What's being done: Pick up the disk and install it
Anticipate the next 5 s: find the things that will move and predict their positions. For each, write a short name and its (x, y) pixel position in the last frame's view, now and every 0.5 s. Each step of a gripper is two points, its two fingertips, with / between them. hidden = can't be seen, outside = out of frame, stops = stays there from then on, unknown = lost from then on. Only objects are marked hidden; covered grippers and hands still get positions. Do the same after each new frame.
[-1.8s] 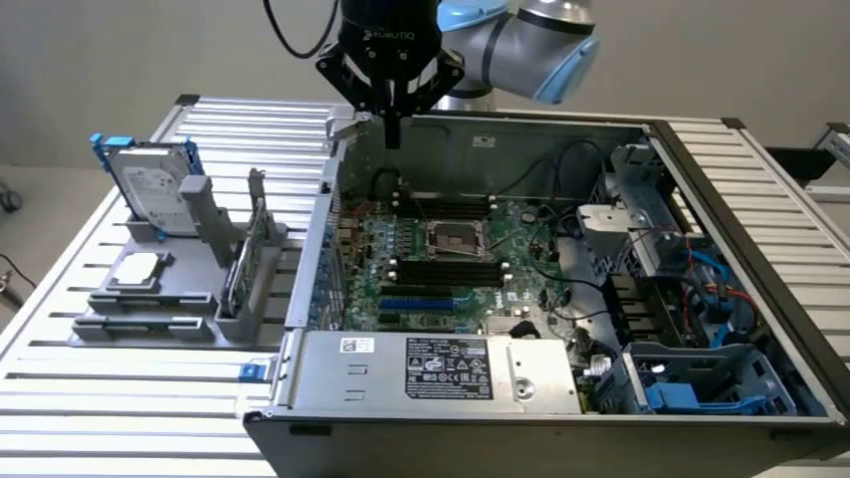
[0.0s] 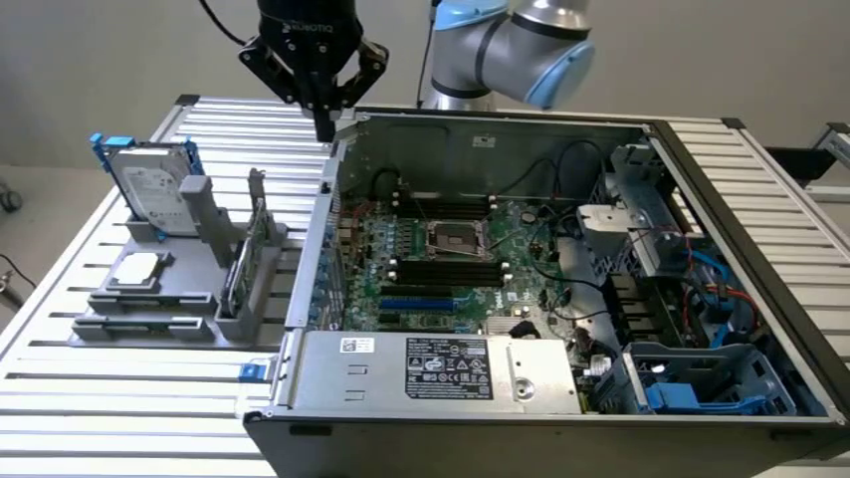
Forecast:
gripper: (327, 140)/(326, 140) (310, 135)/(309, 135) (294, 128)/(293, 128) (278, 123)/(278, 123) (259, 119)/(258, 119) (237, 116)/(237, 116) (216, 115)/(215, 115) (194, 113)/(193, 113) (172, 112)/(172, 112) (152, 110)/(151, 110) (133, 107)/(133, 107)

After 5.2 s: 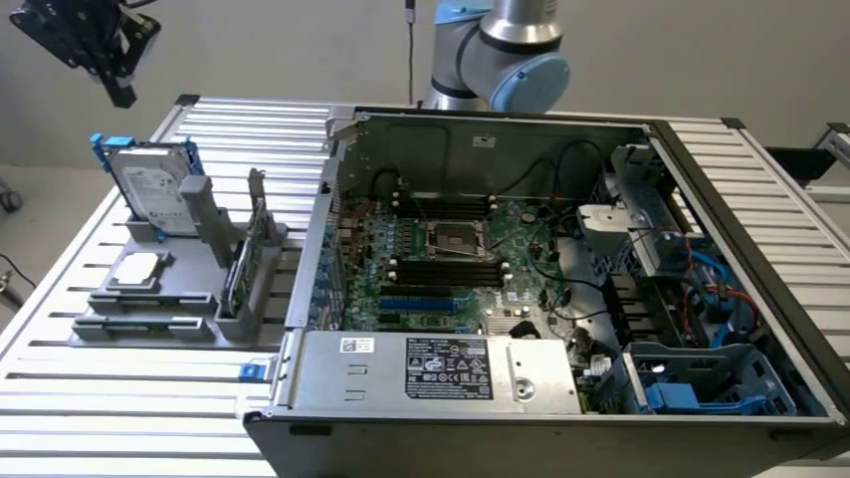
gripper: (126, 106)/(125, 106) (109, 104)/(108, 104) (102, 99)/(102, 99) stops

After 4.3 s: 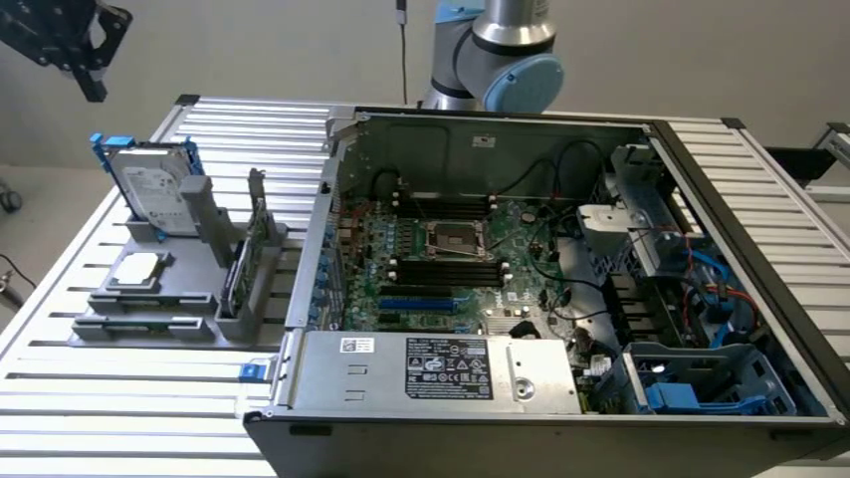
gripper: (100, 101)/(99, 101) (99, 101)/(98, 101) (98, 102)/(98, 102) (98, 103)/(97, 103) (98, 104)/(97, 104) (97, 105)/(97, 105) (98, 107)/(97, 107) (99, 110)/(98, 110) (101, 113)/(100, 113) (103, 117)/(103, 117) (106, 121)/(105, 121)

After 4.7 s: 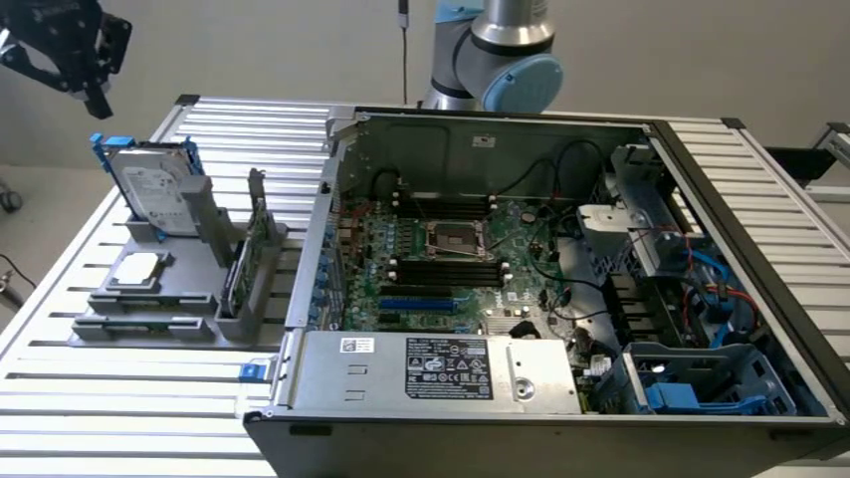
gripper: (104, 119)/(104, 119) (107, 122)/(106, 123) (109, 124)/(108, 124) (110, 124)/(110, 125) (111, 125)/(111, 125) (112, 125)/(112, 126) (113, 126)/(113, 126) (114, 125)/(114, 125) (117, 119)/(112, 126) (121, 116)/(108, 134) (125, 119)/(107, 144)

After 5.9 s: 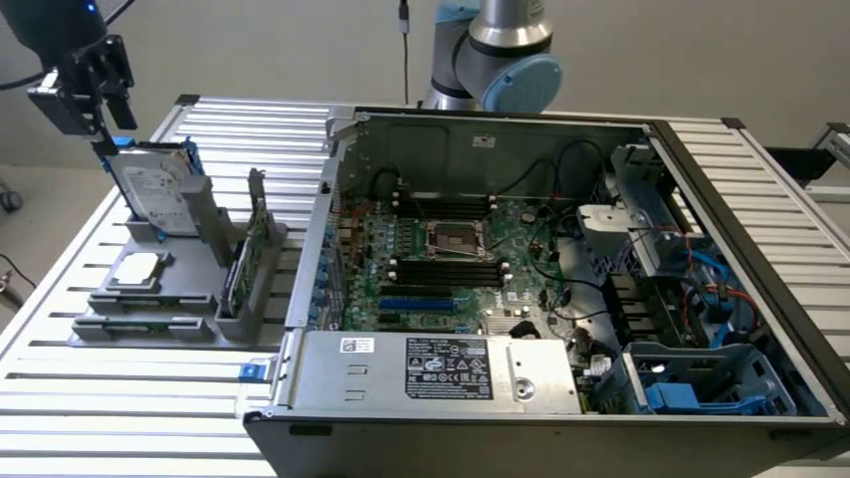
gripper: (129, 132)/(113, 157) (132, 138)/(117, 163) (135, 144)/(120, 169) (138, 150)/(123, 175) (140, 156)/(125, 181) (142, 160)/(127, 185) (141, 161)/(127, 186) stops

